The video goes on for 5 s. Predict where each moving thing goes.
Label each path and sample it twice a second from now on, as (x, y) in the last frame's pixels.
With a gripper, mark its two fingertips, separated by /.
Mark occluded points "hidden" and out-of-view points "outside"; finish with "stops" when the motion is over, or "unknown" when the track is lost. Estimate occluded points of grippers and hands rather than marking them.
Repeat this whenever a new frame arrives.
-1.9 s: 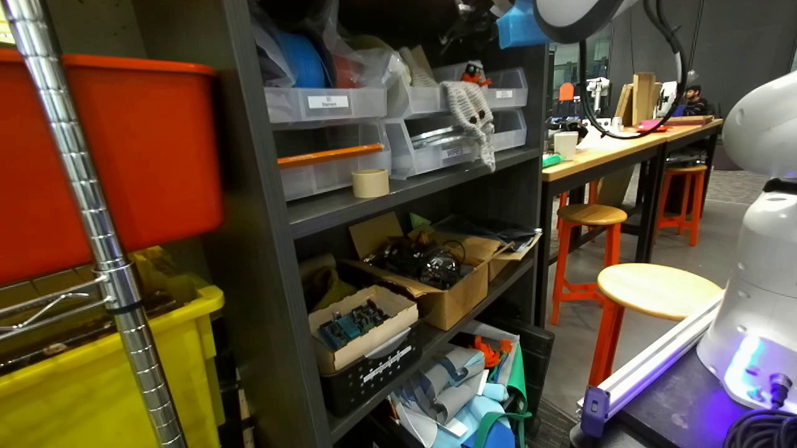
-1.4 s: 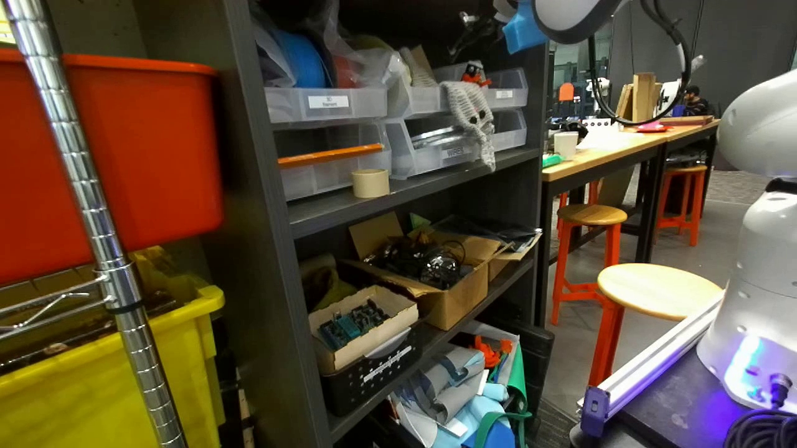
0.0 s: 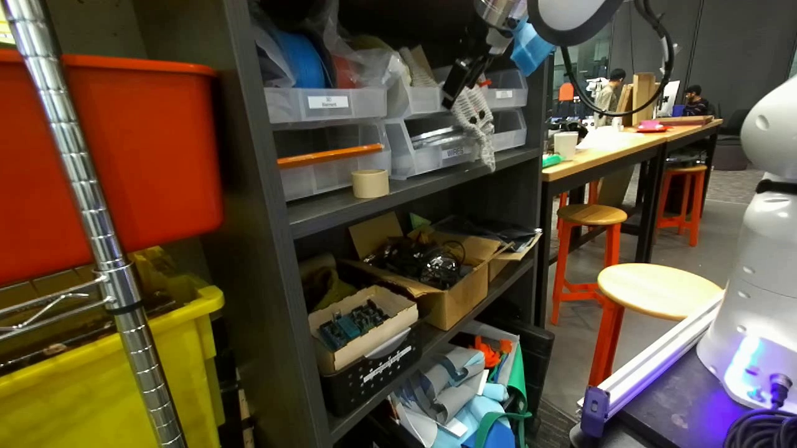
grey knitted cloth: (466, 109) (466, 109) (466, 109) (466, 109) (466, 109) (467, 109) (466, 104) (465, 96) (464, 72) (462, 56) (463, 42)
gripper: (468, 87)/(448, 106) (464, 91)/(445, 110) (469, 90)/(450, 110) (470, 95)/(451, 115) (465, 109)/(454, 120) (460, 114)/(458, 116) (464, 104)/(462, 105) (478, 79)/(476, 81) (483, 41)/(480, 43) (483, 21)/(480, 22) outside

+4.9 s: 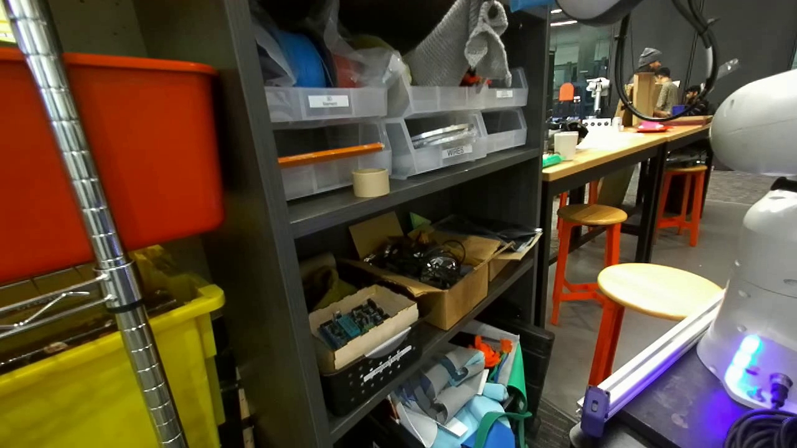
grey knitted cloth: (462, 44) (473, 31) hidden hidden hidden hidden hidden hidden hidden hidden hidden

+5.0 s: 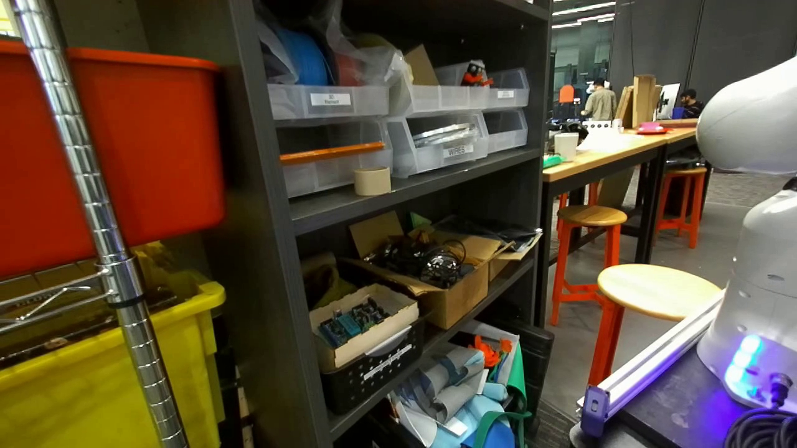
gripper: outside outside outside outside outside outside outside/(440, 22) (475, 14)/(445, 41) (492, 26)/(459, 50) (496, 33)/(464, 55) (496, 34)/(463, 56)

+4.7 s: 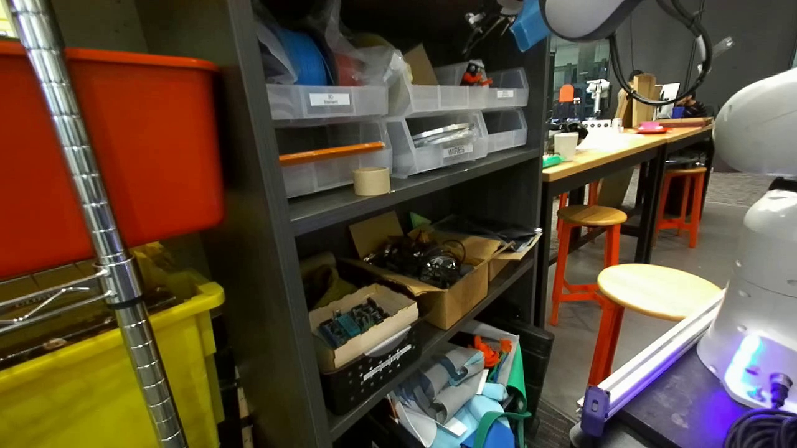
gripper: (496, 34)/(463, 56) (496, 35)/(463, 56) (484, 54)/(456, 77) (470, 81)/(451, 107) (452, 104)/(444, 133) (439, 130)/(443, 162) (427, 140)/(440, 175) (414, 141)/(430, 177) (393, 143)/(411, 180) (387, 149)/(402, 183) (385, 163)/(397, 194)

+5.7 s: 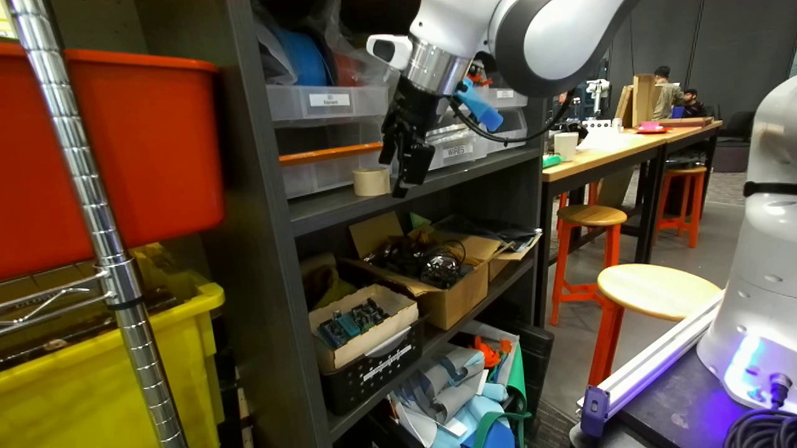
roll of masking tape: (371, 182) (371, 182) (371, 182) (371, 182) (371, 182) (371, 182) (370, 181) (372, 173) (380, 154) (400, 125) (430, 102)
gripper: (385, 165)/(397, 196) (380, 163)/(397, 194) (369, 162)/(390, 194) (359, 166)/(381, 197) (361, 167)/(384, 198) (365, 169)/(387, 198) (371, 181)/(382, 197) (379, 190)/(380, 191) (387, 174)/(389, 176) (409, 138)/(410, 140) (439, 120)/(440, 122)

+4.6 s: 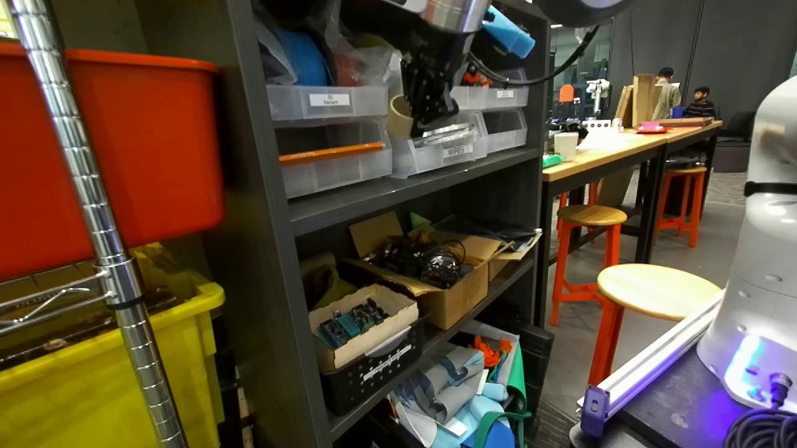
roll of masking tape: (405, 118) (436, 98) (403, 97) (364, 97) (329, 107) (332, 122) (335, 137) (335, 137) (346, 104) (376, 68) (411, 34)
gripper: (414, 134)/(416, 136) (443, 115)/(444, 118) (434, 101)/(435, 104) (382, 107)/(384, 109) (344, 121)/(346, 123) (343, 128)/(345, 130) (353, 151)/(355, 152) (353, 149)/(355, 151) (357, 120)/(359, 122) (390, 92)/(392, 93) (422, 46)/(424, 48)

